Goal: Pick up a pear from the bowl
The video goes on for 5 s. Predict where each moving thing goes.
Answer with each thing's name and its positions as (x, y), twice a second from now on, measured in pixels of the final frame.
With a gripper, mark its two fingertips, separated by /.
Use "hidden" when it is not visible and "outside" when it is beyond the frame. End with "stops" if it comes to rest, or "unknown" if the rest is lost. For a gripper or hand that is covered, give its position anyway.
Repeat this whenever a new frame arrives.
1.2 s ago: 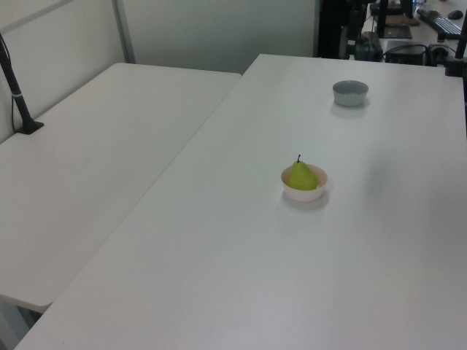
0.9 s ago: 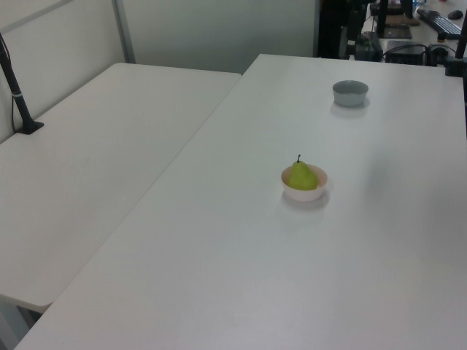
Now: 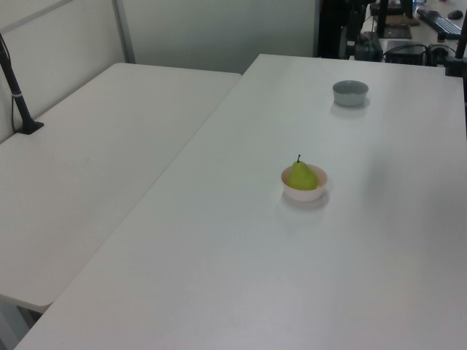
green pear: (302, 179) (302, 179) (302, 179) (302, 179) (302, 179) (302, 179) (302, 179) (301, 178) (301, 176) (307, 151) (325, 109)
gripper: (354, 44)/(349, 55) (353, 47)/(357, 58) (349, 54)/(359, 65) (338, 71)/(345, 83) (315, 112)/(315, 125) (306, 147)/(305, 162) (304, 160)/(305, 177) (301, 170)/(301, 184) (301, 170)/(301, 183) (306, 146)/(307, 158) (325, 103)/(324, 113)

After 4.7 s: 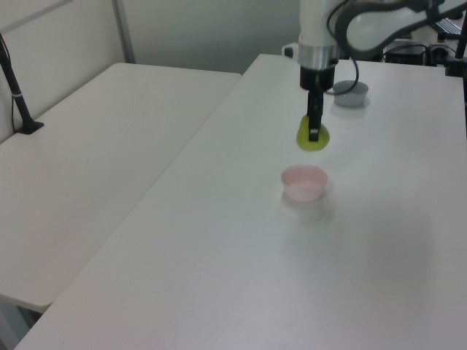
green pear: (312, 135) (336, 87) (348, 66) (355, 55) (352, 62) (338, 90) (336, 114) stops
gripper: (313, 130)/(313, 141) (339, 79)/(337, 88) (350, 62)/(347, 70) (356, 51)/(356, 59) (354, 59)/(352, 67) (338, 88)/(336, 97) (339, 109)/(336, 119) (341, 106)/(337, 119) (345, 101)/(339, 115) (366, 71)/(358, 83) (378, 41)/(364, 51)

